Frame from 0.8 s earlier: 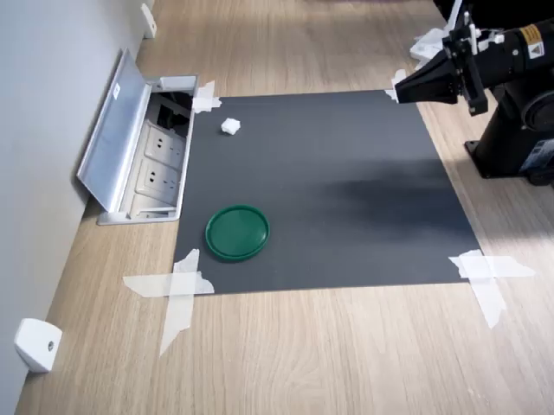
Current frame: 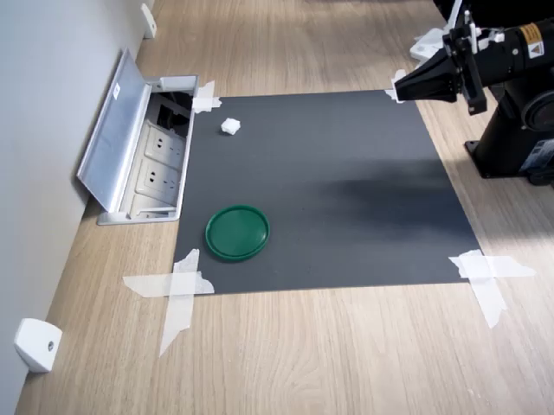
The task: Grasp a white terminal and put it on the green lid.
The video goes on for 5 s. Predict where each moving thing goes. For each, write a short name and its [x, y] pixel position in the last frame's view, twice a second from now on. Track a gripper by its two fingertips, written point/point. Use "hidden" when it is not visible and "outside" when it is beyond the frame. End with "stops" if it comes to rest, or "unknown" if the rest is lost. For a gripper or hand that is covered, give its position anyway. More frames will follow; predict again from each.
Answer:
gripper: [398, 93]/[398, 93] [373, 67]/[373, 67] [328, 38]/[328, 38] [301, 33]/[301, 33] [289, 12]/[289, 12] [285, 37]/[272, 23] [250, 36]/[225, 8] [247, 71]/[206, 51] [249, 106]/[209, 90] [251, 126]/[216, 111] [250, 134]/[216, 119]

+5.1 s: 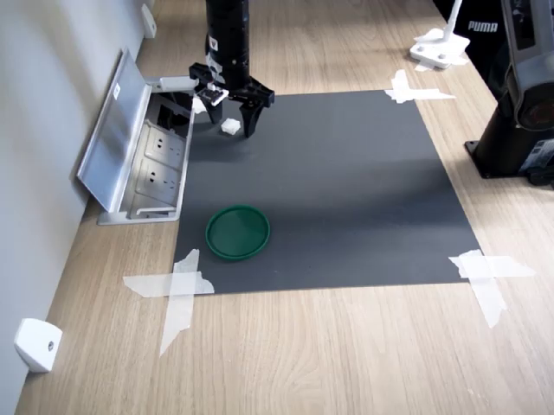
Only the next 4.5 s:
white terminal block: [230, 126] [234, 128] [234, 92] [257, 121] [255, 164] [243, 201] [244, 214] [244, 224] stops
gripper: [250, 135]/[217, 120] [243, 132]/[231, 126] [242, 98]/[231, 89] [263, 109]/[246, 99] [268, 167]/[250, 154] [256, 215]/[240, 204] [252, 224]/[236, 214] [254, 221]/[225, 198] [244, 30]/[232, 11] outside

